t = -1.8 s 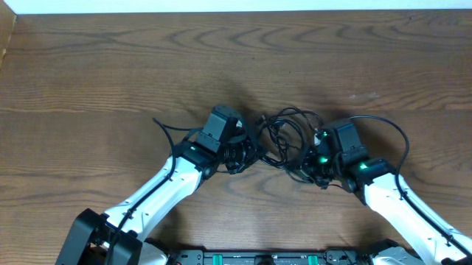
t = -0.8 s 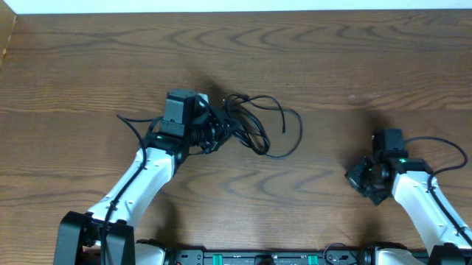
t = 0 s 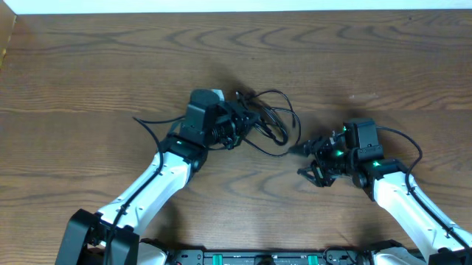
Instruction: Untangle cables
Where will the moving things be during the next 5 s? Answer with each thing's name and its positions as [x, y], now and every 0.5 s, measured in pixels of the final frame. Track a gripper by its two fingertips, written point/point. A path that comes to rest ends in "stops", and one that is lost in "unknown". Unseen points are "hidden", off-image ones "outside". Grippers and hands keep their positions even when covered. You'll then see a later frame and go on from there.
black cable with dark plugs: [268, 124] [276, 125] [282, 129] [284, 130] [306, 132] [312, 132] [312, 139] [314, 141] [316, 143] stops
black cable with silver plug: [271, 119] [279, 120] [285, 124] [287, 125] [316, 124] [315, 128] [312, 134] [313, 136] [314, 138] stops
robot's left gripper: [257, 116]/[258, 114] [273, 114]/[274, 113] [286, 119]/[287, 118] [289, 113]/[289, 112] [224, 70]/[224, 69] [239, 96]/[240, 95] [253, 143]/[271, 144] [265, 146]/[285, 158] [279, 145]/[297, 162] [293, 158]/[308, 181] [293, 155]/[308, 176]
robot's right gripper: [290, 152]/[298, 172] [291, 142]/[296, 162] [289, 139]/[293, 156] [291, 151]/[291, 151] [350, 160]/[350, 160] [332, 141]/[332, 141] [333, 159]/[333, 159] [333, 166]/[333, 166] [333, 168]/[333, 168] stops

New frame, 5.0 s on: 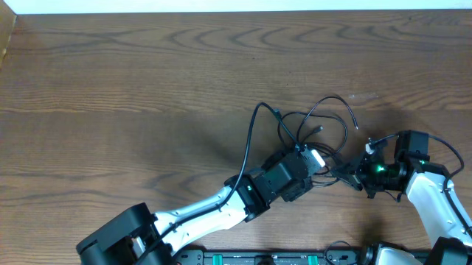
black cable with dark plugs: [317, 144] [315, 147] [299, 150] [242, 137] [248, 139] [263, 147] [285, 155] [302, 154] [299, 151] stops
black cable with silver plug: [315, 140] [314, 144] [306, 151] [272, 146] [285, 160] [299, 167] [306, 169] [315, 168] [318, 166] stops
robot's left gripper: [293, 155]/[308, 176] [297, 151]/[297, 152] [265, 109]/[266, 109] [191, 76]/[193, 76] [214, 94]/[216, 94] [258, 109]/[259, 109] [282, 107]/[283, 108] [268, 104]/[274, 115] [255, 113]/[278, 124] [274, 118]/[304, 130] [282, 126]/[300, 131]
robot's right gripper: [333, 171]/[333, 171] [329, 177]/[329, 177] [335, 179]/[335, 179] [351, 192]/[351, 192] [330, 156]/[333, 157] [307, 164]/[306, 152] [287, 155]/[287, 155] [327, 146]/[327, 146] [312, 141]/[312, 141] [318, 141]/[318, 141] [310, 144]/[310, 144]

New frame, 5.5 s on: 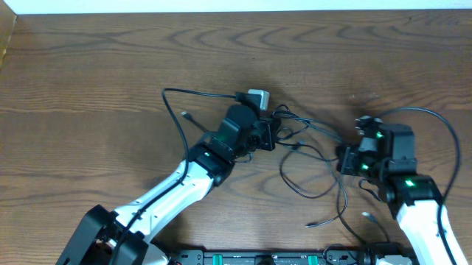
black cable with dark plugs: [299, 151] [309, 151] [354, 143] [352, 126] [322, 147] [326, 134] [327, 133] [326, 139] [324, 150] [324, 182] [318, 188]
black cable with silver plug: [324, 169] [339, 165] [372, 151] [359, 127] [331, 147] [342, 135] [344, 135] [343, 140] [343, 150] [346, 183] [343, 190]
robot's left gripper: [278, 120]/[279, 120] [275, 119]/[276, 119] [150, 65]/[152, 65] [169, 80]/[192, 77] [222, 92]/[249, 102] [241, 118]/[272, 128] [262, 130]/[294, 134] [255, 140]/[287, 139] [263, 138]/[295, 139] [284, 175]/[309, 191] [281, 163]/[282, 164]
robot's right gripper: [337, 150]/[337, 150] [379, 160]/[379, 160] [427, 179]/[427, 179] [374, 111]/[374, 111] [357, 128]/[357, 128] [358, 121]/[358, 120] [356, 116]/[356, 116] [362, 114]/[362, 114] [365, 104]/[365, 103] [384, 59]/[384, 59] [365, 88]/[365, 82]

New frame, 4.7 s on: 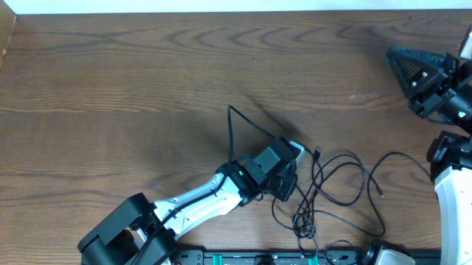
black cable with dark plugs: [324, 193] [303, 174] [250, 123] [238, 115] [239, 118] [244, 119] [285, 115] [321, 89] [353, 92] [388, 87] [393, 90]
black cable with silver plug: [347, 194] [333, 181] [294, 146] [284, 138] [284, 139] [285, 140] [297, 137] [316, 118] [338, 97] [350, 85] [348, 88]
robot's left gripper: [293, 180]/[298, 183] [272, 149]/[274, 149] [245, 81]/[247, 81] [247, 82]/[249, 83] [248, 83]/[249, 83] [246, 92]/[247, 93] [254, 132]/[255, 132] [237, 151]/[238, 152] [189, 143]/[190, 143] [132, 146]/[133, 145] [115, 157]/[144, 147]
robot's right gripper: [388, 53]/[388, 52] [356, 101]/[355, 93] [318, 108]/[316, 101] [262, 135]/[267, 127] [242, 153]/[248, 147] [247, 145]/[247, 145] [295, 109]/[295, 109] [378, 52]/[378, 52] [449, 16]/[449, 16] outside outside

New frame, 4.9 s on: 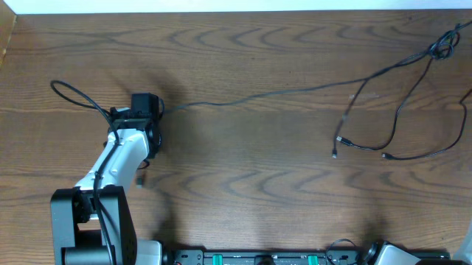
black cable with dark plugs: [395, 90] [385, 95] [370, 95] [347, 112] [345, 121] [342, 125] [331, 123] [315, 120] [301, 119] [303, 123] [304, 127]
black cable with silver plug: [347, 87] [356, 94] [340, 98] [317, 110] [319, 118] [316, 118] [309, 114] [302, 113] [298, 114] [303, 116] [304, 118]
robot's left gripper: [113, 156]/[134, 149] [216, 136]/[231, 139] [232, 132]/[248, 139] [234, 92]/[254, 97] [270, 96]/[300, 109] [279, 96]/[315, 108] [305, 111]/[307, 112] [269, 124]/[270, 124] [272, 119]/[274, 120] [285, 119]/[286, 119] [290, 125]/[291, 126]
robot's right gripper: outside [442, 14]/[442, 14] [420, 12]/[420, 12] [347, 56]/[347, 56] [341, 73]/[341, 73] [328, 79]/[328, 79] [325, 81]/[325, 81] [386, 86]/[386, 86] [349, 101]/[353, 102] [308, 127]/[313, 126] [296, 116]/[300, 115]

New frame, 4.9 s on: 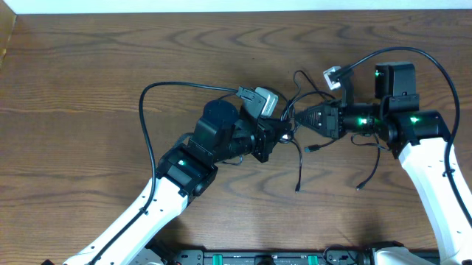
black cable with dark plugs: [304, 127] [304, 127] [306, 141] [295, 114] [234, 106] [161, 112] [100, 129] [104, 137] [110, 138] [124, 134] [141, 127]
black cable with silver plug: [304, 118] [306, 118] [310, 124] [332, 110] [338, 108] [342, 107] [337, 106] [321, 92] [370, 47] [401, 40] [422, 44]
robot's left gripper: [290, 125]/[291, 125] [295, 124]/[296, 124] [289, 135]/[290, 136] [240, 116]/[241, 117] [130, 91]/[131, 90] [104, 106]/[105, 105] [60, 133]/[61, 131] [88, 136]/[89, 134] [93, 140]/[94, 139] [97, 139]/[97, 137] [116, 131]/[117, 130]
robot's right gripper: [297, 117]/[300, 116] [287, 112]/[289, 111] [312, 110]/[312, 110] [363, 99]/[363, 99] [415, 110]/[415, 110] [411, 110]/[411, 110] [386, 95]/[387, 96] [319, 62]/[319, 62] outside outside [451, 33]/outside

